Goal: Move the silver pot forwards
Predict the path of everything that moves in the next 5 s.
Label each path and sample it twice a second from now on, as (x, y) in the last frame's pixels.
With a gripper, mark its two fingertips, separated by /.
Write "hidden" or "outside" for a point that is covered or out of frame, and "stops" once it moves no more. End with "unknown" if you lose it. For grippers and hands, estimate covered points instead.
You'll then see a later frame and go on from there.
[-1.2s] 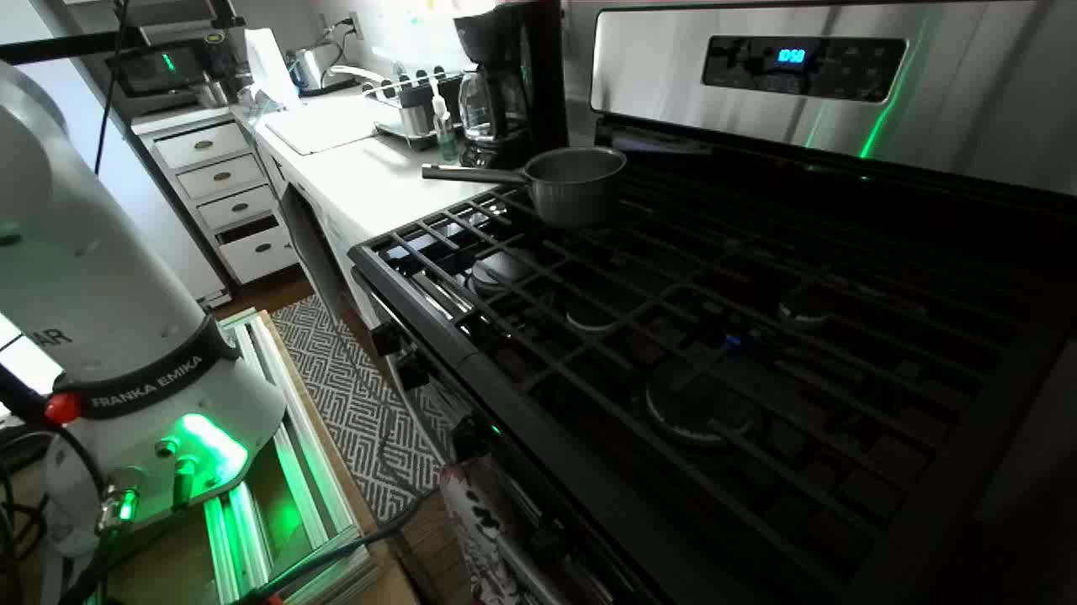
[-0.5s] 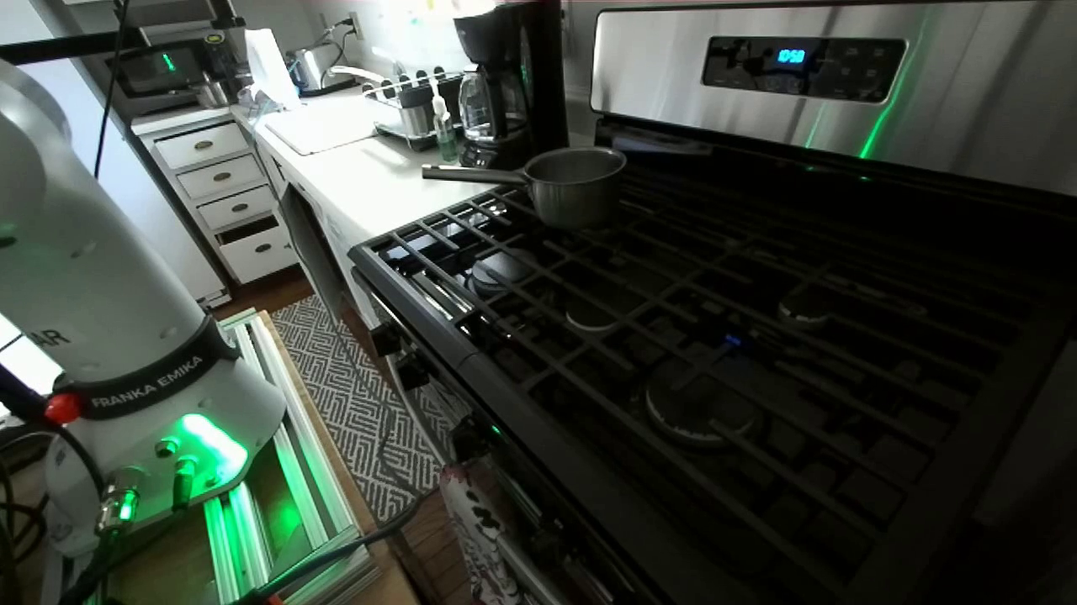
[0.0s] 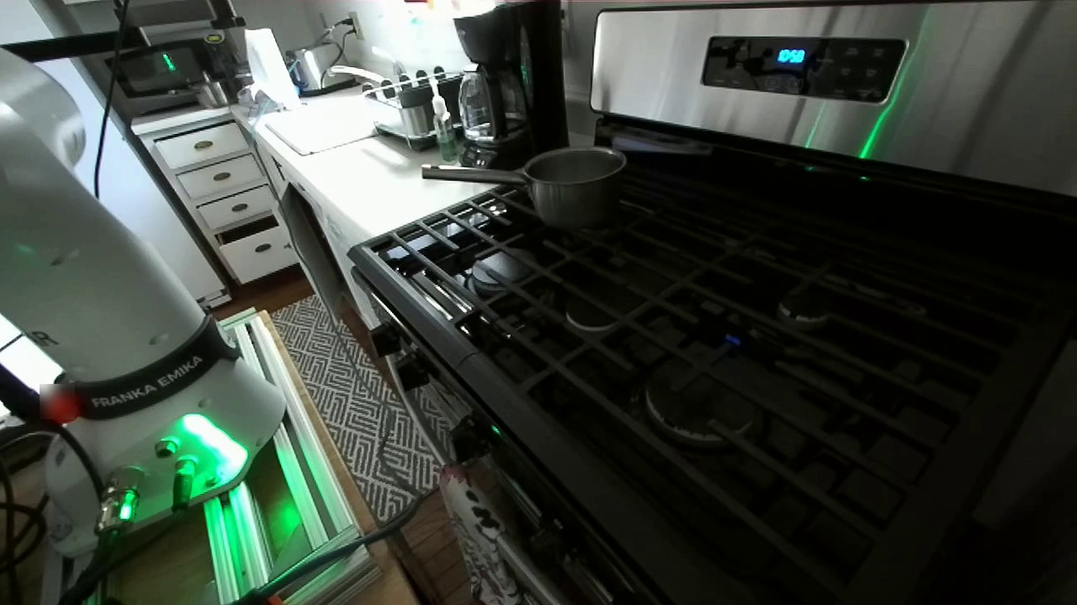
silver pot: (569, 185) (569, 185) (569, 185) (569, 185) (569, 185) (569, 185) (569, 183) (569, 182) (567, 181) (560, 184) (543, 192)
gripper: (417, 4)/outside (485, 70)/(476, 52) (496, 75)/(489, 55) (538, 151)/(538, 125) (550, 192)/(555, 161) (553, 206)/(561, 173) (559, 206)/(567, 179) (563, 205)/(566, 196) (565, 204)/(566, 201) (559, 205)/(559, 203) (538, 214)/(539, 212)

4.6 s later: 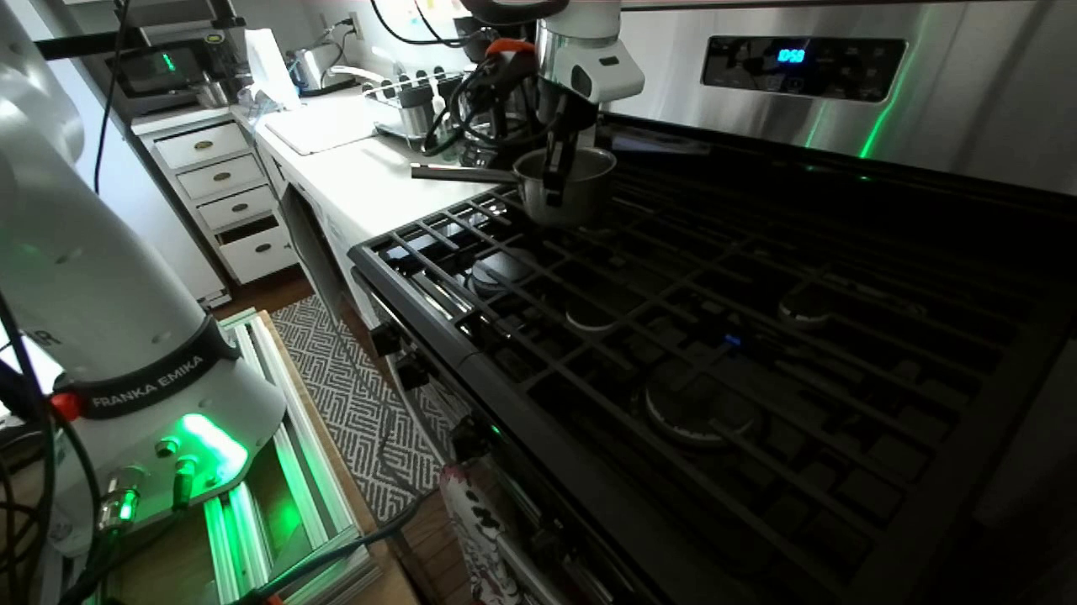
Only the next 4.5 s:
silver pot: (559, 185) (539, 193) (520, 202) (501, 210) (496, 214) (491, 217) stops
gripper: (555, 206)/(556, 204) (533, 216)/(534, 214) (513, 227)/(514, 225) (498, 235)/(499, 232) (491, 238)/(492, 235) (489, 241)/(490, 238) (481, 248)/(485, 237) (473, 256)/(483, 225) (482, 215)/(492, 176) (486, 147)/(493, 115)

